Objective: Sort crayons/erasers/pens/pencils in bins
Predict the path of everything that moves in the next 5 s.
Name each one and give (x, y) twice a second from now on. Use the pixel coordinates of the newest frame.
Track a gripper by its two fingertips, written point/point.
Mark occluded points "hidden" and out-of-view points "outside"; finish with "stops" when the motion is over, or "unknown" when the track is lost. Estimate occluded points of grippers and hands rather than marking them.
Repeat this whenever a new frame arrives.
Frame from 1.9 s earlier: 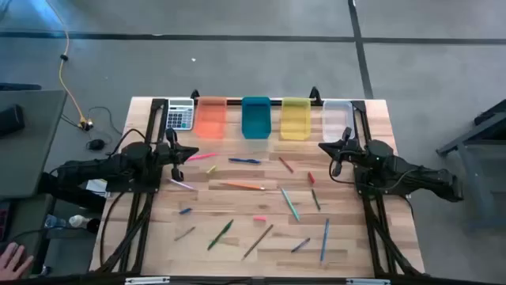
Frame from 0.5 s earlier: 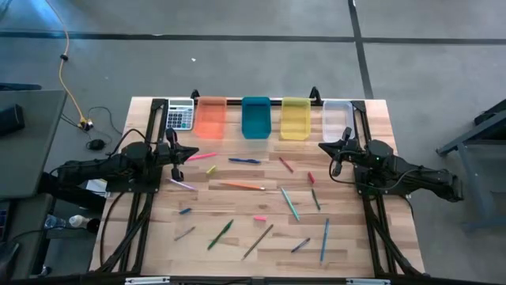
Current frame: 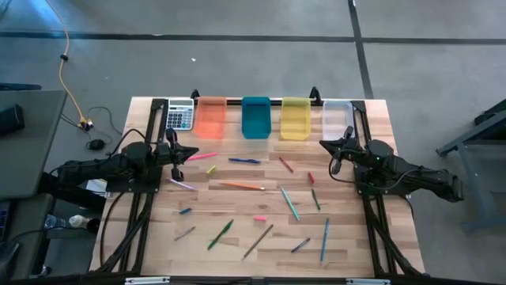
robot's right gripper: (319, 142)/(319, 142) (320, 141)/(320, 141) (324, 137)/(324, 137) (312, 138)/(312, 138) (307, 153)/(307, 153) (311, 177)/(313, 176) (311, 181)/(317, 178) (309, 183)/(312, 181) (296, 171)/(297, 170) (264, 122)/(264, 122) (252, 107)/(252, 107)

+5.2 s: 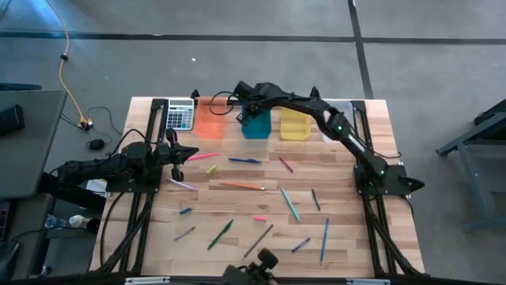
robot's right gripper: (253, 112)/(253, 112) (255, 116)/(256, 116) (255, 117)/(257, 115) (255, 115)/(259, 112) (241, 105)/(241, 105) (235, 104)/(235, 104) (235, 111)/(235, 111) (236, 110)/(236, 110) (259, 117)/(259, 117) (273, 135)/(273, 135) (276, 157)/(276, 157)

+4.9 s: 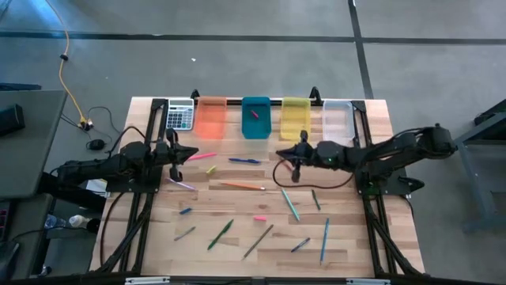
pink pen: (198, 158) (198, 158) (198, 158) (198, 158) (198, 158) (198, 158) (197, 158) (197, 159) (210, 158) (220, 160) (220, 158)
robot's left gripper: (198, 150)/(198, 150) (199, 152)/(199, 152) (205, 152)/(205, 152) (207, 154)/(207, 154) (207, 159)/(207, 159) (208, 152)/(208, 157) (206, 155)/(206, 159) (207, 160)/(207, 160) (219, 158)/(219, 158) (226, 160)/(226, 160) (222, 160)/(222, 160)
robot's right gripper: (276, 153)/(276, 153) (276, 165)/(276, 165) (277, 165)/(277, 165) (276, 167)/(276, 167) (276, 168)/(276, 168) (276, 168)/(276, 168) (276, 168)/(276, 168) (276, 168)/(276, 168) (273, 169)/(273, 169) (252, 167)/(253, 164) (239, 171)/(242, 163)

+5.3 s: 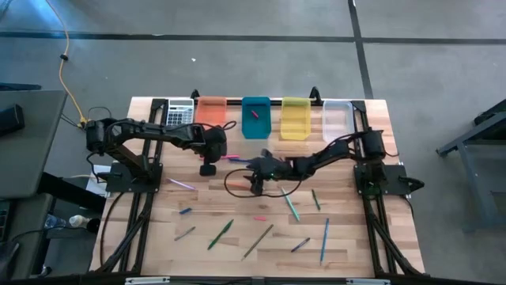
pink pen: (220, 158) (220, 157) (220, 158) (221, 157) (225, 158) (230, 159) stops
robot's left gripper: (218, 158)/(218, 158) (211, 155)/(210, 159) (206, 159)/(206, 162) (207, 163)/(208, 163) (213, 162)/(213, 162) (216, 164)/(216, 164) (217, 164)/(217, 164) (216, 161)/(217, 165) (215, 164)/(215, 164) (218, 161)/(218, 161) (219, 160)/(219, 160)
robot's right gripper: (244, 176)/(246, 168) (244, 178)/(246, 170) (244, 178)/(246, 170) (245, 178)/(248, 169) (244, 166)/(248, 159) (247, 161)/(251, 154) (247, 162)/(252, 155) (247, 162)/(251, 155) (248, 163)/(251, 156) (249, 163)/(252, 155) (251, 158)/(255, 149)

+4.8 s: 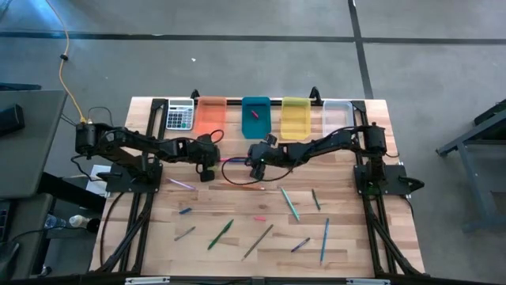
robot's right gripper: (250, 159)/(254, 150) (254, 156)/(258, 147) (259, 154)/(260, 154) (258, 161)/(258, 161) (256, 166)/(256, 166) (252, 161)/(253, 155) (253, 162)/(254, 157) (253, 161)/(253, 161) (251, 160)/(251, 160) stops

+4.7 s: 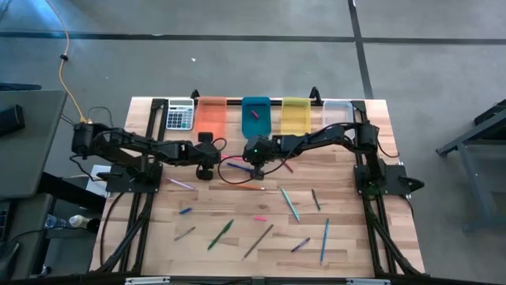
pink pen: (235, 158) (235, 158) (239, 152) (244, 147) (253, 149) (257, 156) (258, 158) stops
robot's left gripper: (218, 152)/(218, 158) (217, 155)/(217, 155) (219, 154)/(219, 154) (230, 152)/(230, 152) (245, 156)/(245, 156) (251, 166)/(251, 166) (251, 169)/(251, 169) stops
robot's right gripper: (248, 161)/(248, 161) (248, 161)/(248, 161) (254, 159)/(256, 152) (270, 157)/(270, 156) (280, 162)/(280, 162) (276, 171)/(276, 165) (267, 163)/(269, 153) (266, 157)/(268, 147) (265, 156)/(266, 146) (265, 152)/(265, 152) (265, 152)/(265, 152)

